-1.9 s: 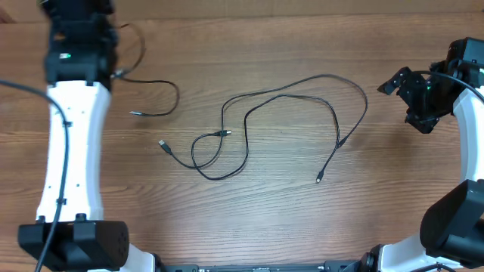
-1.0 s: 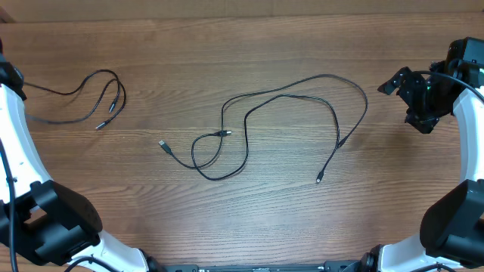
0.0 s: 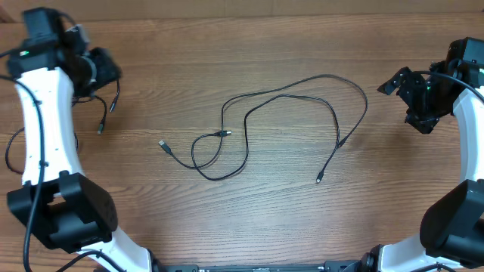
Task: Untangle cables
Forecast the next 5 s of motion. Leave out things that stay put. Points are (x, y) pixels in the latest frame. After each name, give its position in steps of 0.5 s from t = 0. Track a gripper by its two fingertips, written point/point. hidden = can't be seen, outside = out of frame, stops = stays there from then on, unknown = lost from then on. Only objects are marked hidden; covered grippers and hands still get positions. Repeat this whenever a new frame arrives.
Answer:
black cable with black plugs: (261, 136) (261, 136) (261, 136) (261, 136) (261, 136) (261, 136) (261, 136) (261, 136) (261, 136) (261, 135) (276, 128)
robot's left gripper: (103, 82)/(121, 72) (176, 86)/(205, 82) (227, 119)/(249, 123) (232, 105)/(255, 112) (226, 101)/(244, 106) (240, 125)/(253, 130) (244, 147)/(250, 149) (249, 153)/(255, 154) (247, 153)/(250, 153) (244, 150)/(245, 150) (277, 137)/(277, 137)

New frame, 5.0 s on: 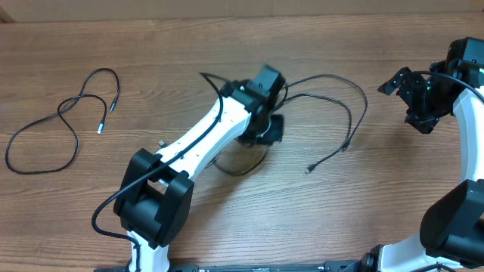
black cable with black plugs: (275, 131) (300, 73) (210, 31) (112, 68) (84, 90) (80, 93) stops
thin black USB cable: (266, 116) (266, 116) (266, 116) (266, 116) (266, 116) (266, 116) (267, 116) (269, 116) (278, 118) (283, 119) (283, 120)
robot's left gripper: (272, 140)/(272, 140) (314, 62)/(315, 62) outside (66, 41)/(66, 41) (33, 78)/(29, 51) (98, 81)/(125, 56) (154, 141)/(164, 135) (185, 176)/(193, 171) (259, 188)/(274, 179) (235, 145)/(250, 146) (210, 145)/(210, 145)

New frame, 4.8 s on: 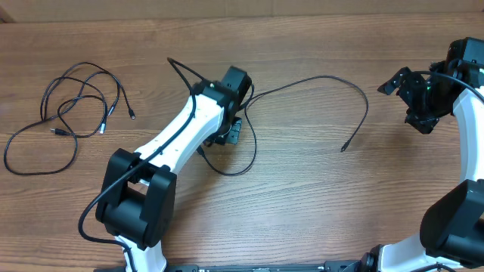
thin black USB cable: (283, 119) (284, 123) (285, 126) (285, 126) (285, 126) (283, 126) (270, 125) (257, 123) stops
robot's left gripper: (216, 137)/(217, 137) (213, 163)/(213, 163) (261, 180)/(262, 179) (253, 92)/(269, 93) (264, 69)/(275, 75) (253, 104)/(259, 108) (189, 124)/(198, 126) (168, 110)/(194, 110) (198, 97)/(218, 100) (213, 105)/(218, 107) (180, 104)/(183, 104)
robot's right gripper: (380, 91)/(405, 118) (380, 91)/(405, 118) (380, 91)/(405, 118) (380, 91)/(405, 118) (380, 91)/(405, 118) (380, 91)/(405, 118) (380, 91)/(405, 118) (380, 91)/(405, 118) (381, 86)/(406, 113) (375, 85)/(396, 110) (285, 111)/(305, 120)

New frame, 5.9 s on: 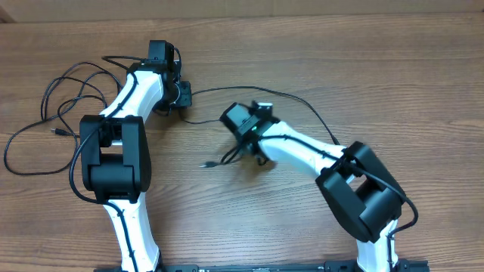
thin black USB cable: (253, 116) (250, 105) (253, 107) (253, 107) (253, 108) (252, 111) (208, 85) (146, 97) (96, 117) stops
robot's left gripper: (179, 105)/(184, 105) (180, 115)/(188, 114) (185, 123)/(202, 119) (187, 119)/(201, 115) (198, 128)/(204, 123) (195, 135)/(195, 135) (128, 64)/(128, 64) (37, 89)/(37, 89) (12, 130)/(35, 96) (32, 126)/(53, 91) (33, 126)/(53, 91)
robot's right gripper: (252, 141)/(274, 142) (297, 110)/(325, 117) (314, 101)/(347, 112) (363, 102)/(392, 124) (366, 85)/(393, 106) stops

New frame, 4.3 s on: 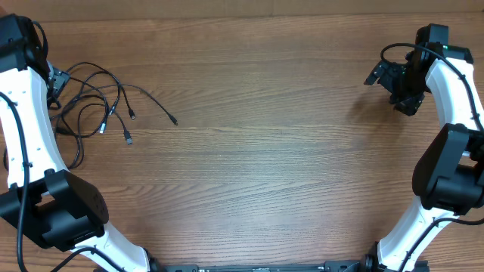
robot's left gripper: (30, 127)/(51, 92) (33, 126)/(54, 91) (33, 126)/(54, 91) (33, 126)/(54, 91) (42, 121)/(64, 87) (38, 101)/(64, 59) (59, 93)/(91, 50) (109, 80)/(140, 57) (130, 135)/(159, 120) (134, 159)/(165, 147) (132, 164)/(169, 158)

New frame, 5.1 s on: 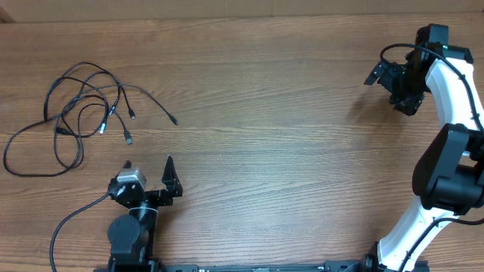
robot's right gripper: (366, 84)/(393, 106) (367, 84)/(393, 106) (367, 84)/(393, 106) (383, 62)/(412, 85) (407, 49)/(448, 69) (408, 68)/(451, 84) (397, 101)/(452, 93) (373, 137)/(422, 125) (353, 149)/(394, 141) (340, 155)/(379, 150) (340, 156)/(379, 150)

